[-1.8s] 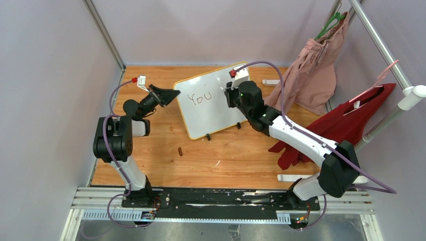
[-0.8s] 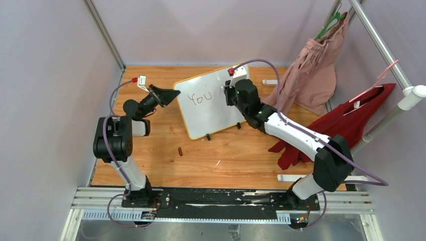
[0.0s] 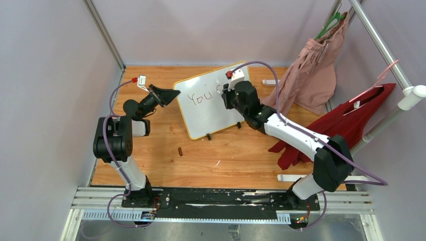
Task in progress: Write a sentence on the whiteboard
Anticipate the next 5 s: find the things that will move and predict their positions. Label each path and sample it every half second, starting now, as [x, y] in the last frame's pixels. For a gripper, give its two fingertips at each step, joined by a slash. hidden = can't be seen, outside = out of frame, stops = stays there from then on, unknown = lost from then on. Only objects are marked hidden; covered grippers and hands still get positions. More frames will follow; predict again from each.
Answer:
white marker pen: [225, 95] [229, 97] [233, 98] [234, 94] [234, 93] [232, 94] [232, 95] [234, 96] [234, 93] stops
robot's right gripper: [223, 95]/[225, 94] [227, 98]/[228, 97] [232, 97]/[234, 96] [234, 93]/[235, 93] [231, 92]/[233, 92] [229, 94]/[231, 93] [230, 96]/[232, 96] [232, 96]/[234, 96] [233, 93]/[235, 93] stops

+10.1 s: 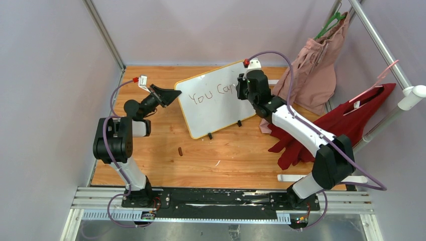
white marker pen: [240, 88] [241, 90] [243, 92] [241, 97] [238, 103] [237, 108] [243, 112] [255, 115] [258, 117] [262, 119] [261, 119]
robot's left gripper: [180, 91]/[181, 91] [180, 91]/[181, 91] [181, 91]/[181, 91] [180, 91]/[181, 92] [167, 86]/[173, 87] [155, 97]/[170, 93] [161, 116]/[182, 114] [178, 126]/[200, 128] [202, 142]/[219, 142] [212, 144]/[222, 142] [208, 141]/[218, 139]
robot's right gripper: [238, 87]/[240, 87] [239, 87]/[241, 87] [241, 92]/[242, 91] [243, 92]/[244, 92] [241, 93]/[242, 93] [237, 109]/[239, 108] [243, 112]/[245, 111] [256, 115]/[258, 115] [264, 119]/[265, 118] stops

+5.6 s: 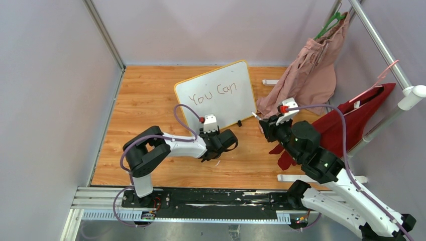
white marker pen: [260, 119] [258, 119] [258, 119] [255, 120] [238, 121] [223, 121] [218, 121] [216, 122] stops
robot's left gripper: [207, 138]/[214, 137] [208, 138]/[212, 138] [204, 140]/[208, 139] [193, 138]/[210, 138] [163, 121]/[180, 117] [164, 115]/[180, 112] [173, 125]/[184, 120] [177, 120]/[184, 117] [179, 121]/[186, 119] [179, 116]/[186, 116] [183, 122]/[187, 121]
robot's right gripper: [260, 120]/[262, 119] [259, 120]/[261, 119] [259, 120]/[261, 119] [257, 121]/[259, 120] [238, 122]/[239, 121] [219, 119]/[221, 118] [216, 119]/[217, 118] [216, 122]/[217, 121] stops

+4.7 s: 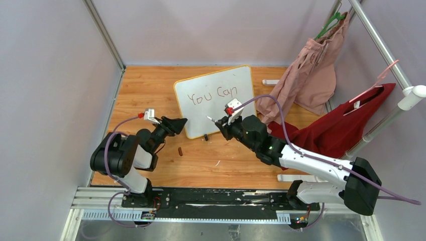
white marker pen: [215, 122] [214, 124] [213, 123] [212, 120] [210, 117] [209, 116] [208, 116] [209, 118] [211, 122] stops
robot's right gripper: [216, 122]/[217, 121] [214, 124]/[216, 123] [213, 124]/[214, 123] [211, 120]/[213, 119] [210, 116]/[211, 115] [208, 116]/[209, 115] [208, 117]/[209, 116] [208, 118]/[210, 117] [211, 123]/[213, 122] stops

